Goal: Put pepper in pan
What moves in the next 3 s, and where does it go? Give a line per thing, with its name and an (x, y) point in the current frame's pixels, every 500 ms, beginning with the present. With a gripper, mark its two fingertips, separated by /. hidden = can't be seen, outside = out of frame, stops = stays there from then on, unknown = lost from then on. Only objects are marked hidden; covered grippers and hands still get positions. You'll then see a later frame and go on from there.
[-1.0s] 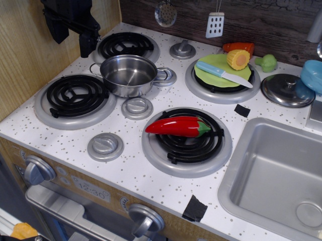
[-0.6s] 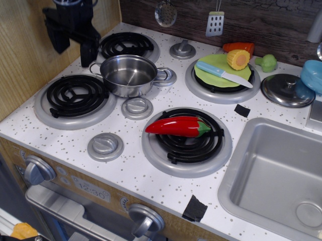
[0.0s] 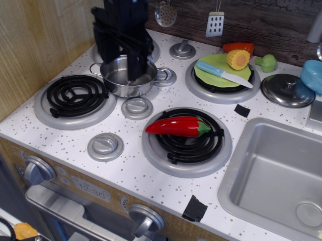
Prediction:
red chili pepper: (179, 127) (179, 126) (179, 123) (171, 114) (145, 88) (136, 80) (127, 72)
black robot gripper: (108, 63)/(133, 80) (141, 102)/(161, 124) (161, 126)/(176, 144) (154, 119)/(165, 132) (130, 95)/(138, 104) (109, 83)/(125, 93) (89, 70)/(112, 81)

